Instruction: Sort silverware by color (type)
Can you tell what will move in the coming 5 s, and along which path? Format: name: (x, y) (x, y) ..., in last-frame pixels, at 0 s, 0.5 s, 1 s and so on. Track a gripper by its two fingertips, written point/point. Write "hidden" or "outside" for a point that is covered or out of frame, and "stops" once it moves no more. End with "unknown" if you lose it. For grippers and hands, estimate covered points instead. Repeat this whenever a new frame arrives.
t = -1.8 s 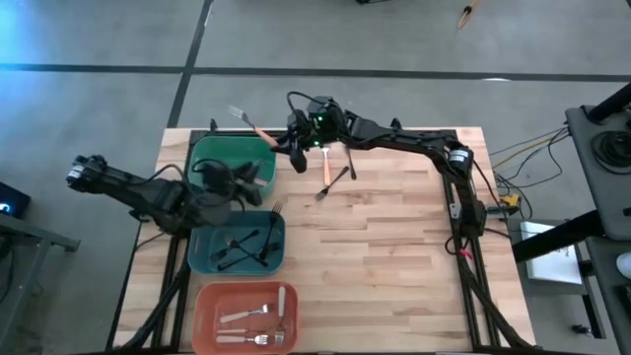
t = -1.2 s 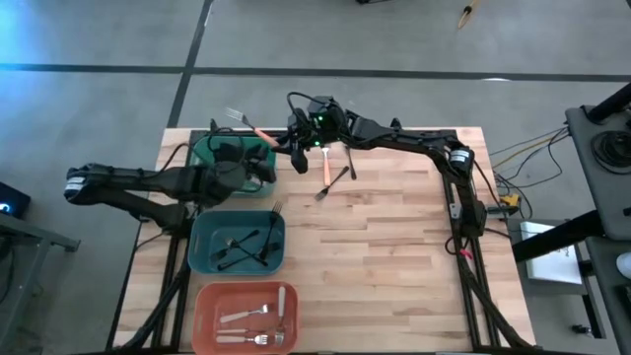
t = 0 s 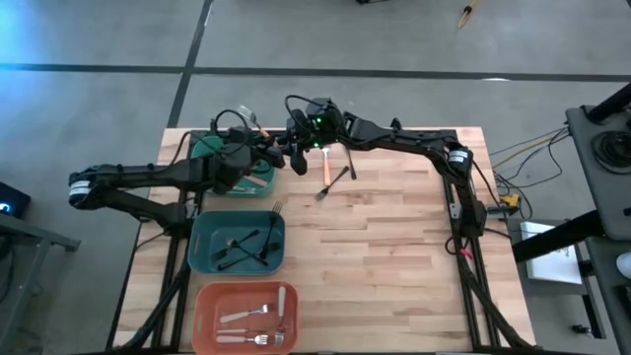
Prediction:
wooden-handled fork: (256, 124) (245, 144) (235, 165) stops
wooden-handled fork: (326, 164) (326, 164) (326, 164) (326, 164) (326, 165) (328, 166) (323, 163) (314, 155) (291, 133) (270, 121) (266, 126)
robot's left gripper: (270, 132)/(272, 132) (235, 141)/(237, 141) (229, 155)/(237, 159) (223, 149)/(234, 153) (207, 143)/(217, 147) (200, 140)/(209, 144) (196, 141)/(206, 145) (189, 141)/(199, 145) (221, 155)/(227, 159) (249, 146)/(254, 150) (262, 135)/(269, 139)
robot's right gripper: (272, 148)/(272, 144) (301, 156)/(304, 144) (316, 169)/(318, 161) (318, 167)/(325, 162) (324, 171)/(332, 167) (326, 176)/(333, 173) (328, 179)/(330, 178) (319, 170)/(322, 168) (298, 145)/(300, 143) (282, 143)/(283, 141) (280, 146)/(281, 143)

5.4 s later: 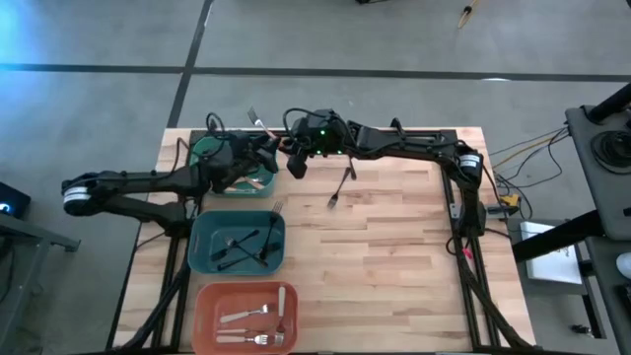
wooden-handled fork: (264, 128) (268, 132) (241, 137) (238, 168) (243, 173) stops
black fork: (350, 160) (350, 160) (350, 160) (350, 160) (350, 160) (350, 160) (351, 160) (353, 159) (348, 158) (332, 157) (312, 165)
robot's left gripper: (273, 134)/(280, 137) (273, 127)/(274, 127) (250, 127)/(250, 128) (234, 155)/(234, 155) (238, 163)/(243, 167) (233, 157)/(238, 162) (228, 154)/(233, 158) (226, 152)/(232, 156) (226, 152)/(232, 156) (227, 160)/(232, 164) (225, 163)/(231, 167)
robot's right gripper: (280, 147)/(281, 144) (281, 146)/(282, 144) (297, 158)/(301, 146) (327, 173)/(330, 165) (342, 154)/(349, 149) (344, 143)/(351, 139) (345, 147)/(352, 144) (345, 146)/(350, 145) (338, 148)/(342, 147) (322, 144)/(326, 143) (297, 152)/(299, 151)

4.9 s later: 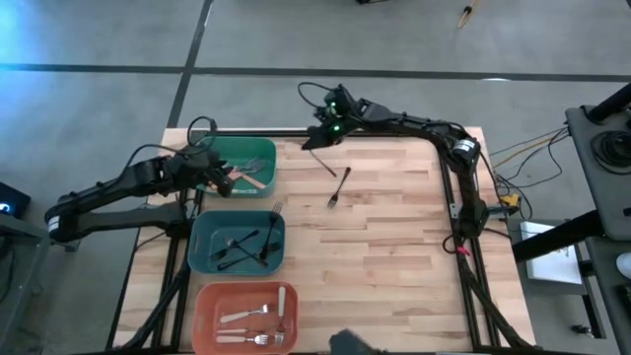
black fork: (318, 160) (286, 187) (264, 212) (257, 237) (252, 257) stops
robot's left gripper: (227, 163)/(232, 168) (218, 158)/(224, 162) (211, 155)/(216, 159) (202, 155)/(207, 158) (197, 157)/(202, 159) (195, 155)/(200, 158) (189, 156)/(195, 158) (190, 156)/(195, 158) (175, 149)/(181, 152) (127, 136)/(133, 140) (124, 137)/(130, 141)
robot's right gripper: (304, 147)/(307, 147) (269, 177)/(270, 174) (242, 210)/(242, 205) (243, 236)/(244, 228) (264, 229)/(264, 218) (312, 197)/(315, 189) (320, 204)/(325, 199) (328, 196)/(335, 192) (327, 191)/(336, 188) (329, 189)/(337, 188) (333, 191)/(342, 190)

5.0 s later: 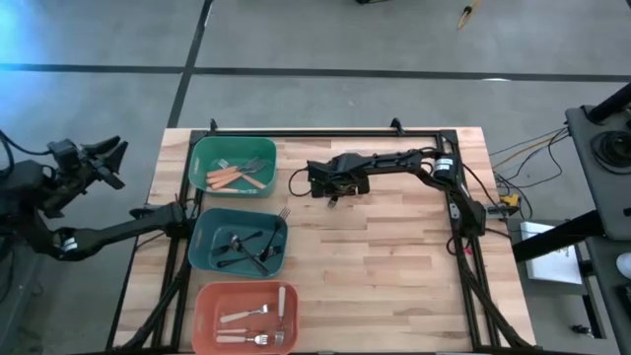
black fork: (337, 188) (337, 188) (331, 183) (309, 173) (271, 198) (250, 224) (243, 245) stops
robot's left gripper: (124, 137)/(130, 141) (123, 137)/(129, 141) (123, 137)/(129, 141) (159, 156)/(163, 160) (184, 152)/(188, 155) (178, 149)/(182, 152) (168, 156)/(172, 160) (166, 156)/(170, 161) (153, 159)/(156, 164) (132, 150)/(135, 153) (138, 153)/(141, 156)
robot's right gripper: (333, 191)/(342, 190) (338, 192)/(339, 192) (332, 188)/(332, 187) (309, 171)/(310, 171) (273, 189)/(274, 189) (257, 229)/(257, 228) (256, 232)/(256, 227) (318, 190)/(320, 184) (366, 184)/(368, 179) (373, 195)/(374, 191) (377, 196)/(379, 193)

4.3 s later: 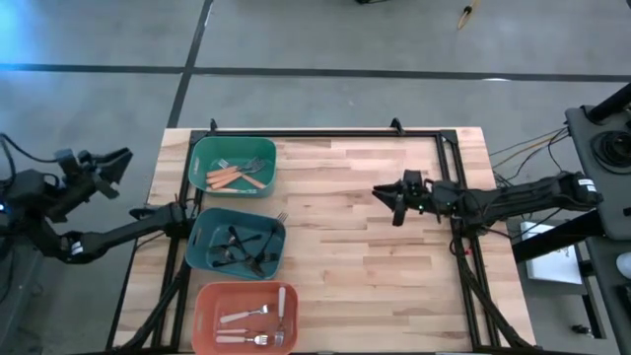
wooden-handled fork: (233, 169) (233, 169) (233, 169) (233, 169) (233, 169) (235, 169) (244, 176) (251, 184) stops
wooden-handled fork: (239, 175) (239, 175) (239, 175) (239, 175) (239, 175) (240, 175) (248, 181) (254, 189) stops
green plastic bin: (233, 167) (233, 167) (233, 167) (233, 167) (233, 167) (236, 168) (243, 175) (247, 182) stops
robot's left gripper: (134, 149)/(137, 152) (142, 155)/(144, 158) (132, 152)/(135, 155) (128, 150)/(130, 153) (166, 145)/(169, 148) (218, 170)/(223, 173) (232, 185)/(236, 189) stops
robot's right gripper: (370, 192)/(371, 188) (377, 194)/(378, 191) (377, 199)/(379, 196) (383, 195)/(385, 192) (387, 193)/(388, 191) (389, 191)/(390, 188) (392, 187)/(393, 185) (396, 175)/(398, 174) (405, 163)/(407, 162) stops

